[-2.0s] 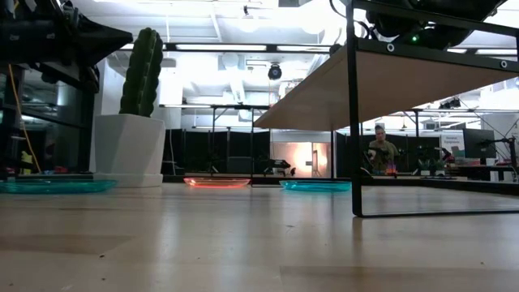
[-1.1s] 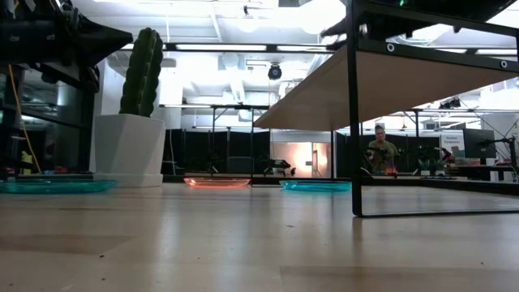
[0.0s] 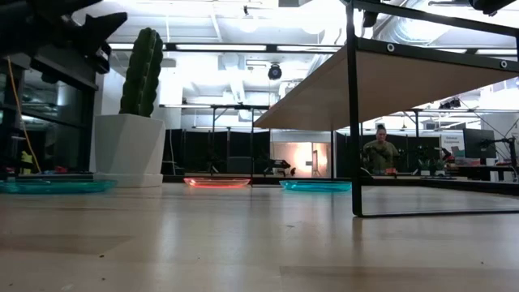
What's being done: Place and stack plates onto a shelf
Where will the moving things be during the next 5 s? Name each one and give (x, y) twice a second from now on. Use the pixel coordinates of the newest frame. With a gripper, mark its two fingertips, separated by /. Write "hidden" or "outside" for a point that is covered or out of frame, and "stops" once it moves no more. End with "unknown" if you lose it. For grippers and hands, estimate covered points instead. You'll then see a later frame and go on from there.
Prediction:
teal plastic plate: (54, 187) (54, 187) (54, 187) (54, 187) (69, 176) (119, 151) (207, 116) (296, 81) (349, 76) (358, 74) hidden
robot's left gripper: (127, 16)/outside (119, 115)/(117, 103) (87, 170)/(89, 170) (81, 187)/(86, 194) (79, 189)/(79, 189) (122, 89)/(122, 89) (211, 26)/(211, 26) (297, 44)/(297, 44) (331, 69)/(331, 69) (339, 61)/(338, 63) (324, 50)/(322, 59)
robot's right gripper: outside outside/(317, 1) outside/(316, 5) outside/(316, 5) outside/(316, 6) outside/(316, 3) outside stops

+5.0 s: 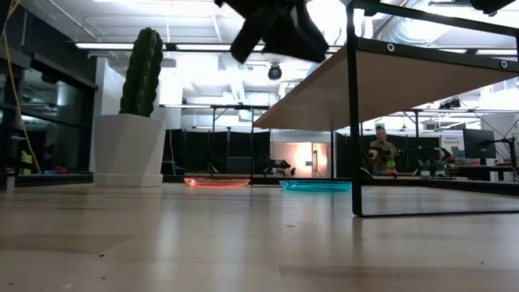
orange plastic plate: hidden hidden hidden hidden hidden hidden hidden hidden (246, 44) (301, 73) (300, 86)
robot's left gripper: (324, 50)/(322, 59) outside outside (51, 104)/(30, 90) outside outside outside (126, 54)/(126, 54) (220, 39)/(220, 39) (271, 72)/(271, 72) (279, 83)/(279, 83)

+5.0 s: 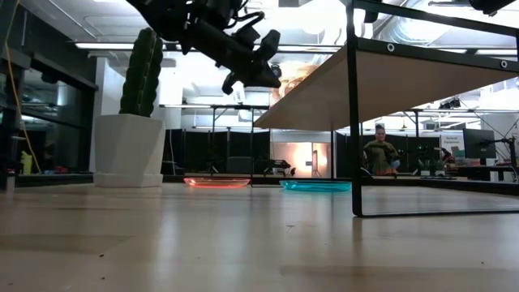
orange plastic plate: (300, 86) (301, 88) (299, 97) (298, 103) (298, 105) (298, 105) (298, 105) (298, 105) (299, 104) (304, 102) (305, 101)
wooden shelf with black metal frame: (373, 94) (373, 94) (373, 94) (373, 94) (373, 94) (373, 94) (373, 94) (373, 94) (376, 92) (383, 89) (384, 88)
robot's left gripper: (279, 83)/(279, 83) (280, 84)/(280, 84) (277, 89)/(279, 88) (274, 92)/(282, 87) (257, 63)/(264, 57) (264, 80)/(266, 79) (295, 104)/(295, 104) (286, 105)/(286, 105) (289, 109)/(289, 109) (297, 102)/(297, 102) (301, 103)/(301, 103)

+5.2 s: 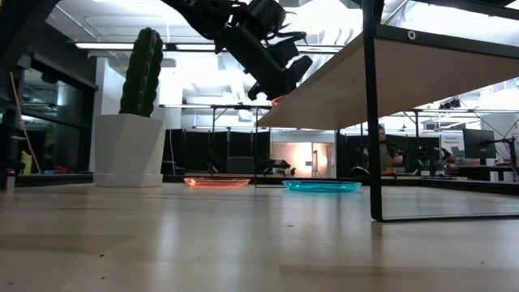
orange plastic plate: (305, 101) (305, 101) (305, 101) (304, 101) (304, 101) (304, 101) (304, 101) (304, 101) (304, 101) (298, 106) (294, 109)
wooden shelf with black metal frame: (384, 88) (384, 88) (384, 88) (384, 88) (384, 88) (384, 88) (384, 88) (384, 88) (384, 88) (365, 97) (350, 102)
robot's left gripper: (301, 106)/(301, 106) (301, 107)/(301, 107) (297, 113)/(297, 113) (292, 84)/(292, 84) (243, 29)/(243, 29) (195, 31)/(195, 31) (190, 13)/(190, 13) (191, 17)/(191, 17) stops
robot's right gripper: outside outside outside outside outside outside/(318, 9) outside outside (439, 30)/(439, 30) (348, 57)/(348, 57) (344, 23)/(344, 23)

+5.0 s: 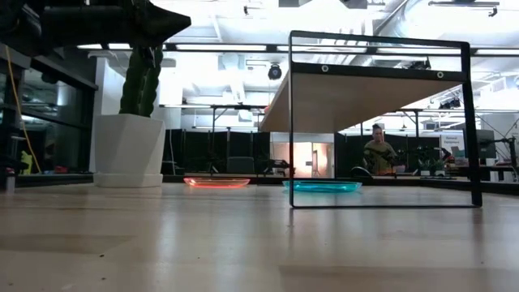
teal plastic plate: (322, 186) (322, 186) (322, 186) (322, 186) (322, 186) (322, 186) (322, 186) (322, 186) (322, 186) (326, 179) (348, 182)
wooden shelf with black metal frame: (350, 102) (350, 102) (350, 102) (350, 102) (350, 102) (340, 102) (337, 101) (337, 101) (337, 101) (329, 101) (329, 101)
robot's right gripper: (344, 23)/(344, 23) (378, 42)/(378, 42) (378, 69)/(378, 69) (390, 113)/(390, 113) (382, 170)/(382, 170) (364, 183)/(364, 183) (366, 188)/(366, 188) (363, 183)/(363, 183) (348, 179)/(348, 179) (346, 197)/(346, 197) (366, 197)/(366, 197)

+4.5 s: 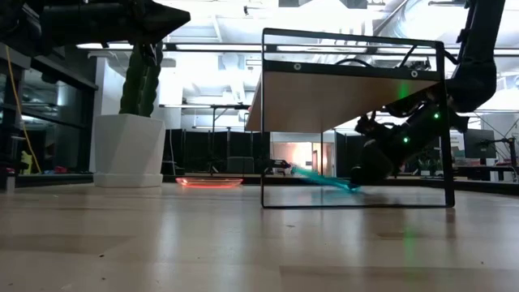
teal plastic plate: (326, 179) (348, 182) (371, 185) (384, 187) (384, 187) (384, 187) (383, 186) (372, 175) (363, 147) (371, 116) hidden
robot's right gripper: (346, 197)/(346, 197) (366, 197)/(366, 197) (412, 191)/(412, 191) (403, 160)/(403, 160) (407, 173)/(419, 175) (402, 192)/(416, 197) (408, 194)/(411, 195) (390, 174)/(390, 174) (387, 143)/(387, 143) (396, 105)/(396, 105) (361, 68)/(361, 68)

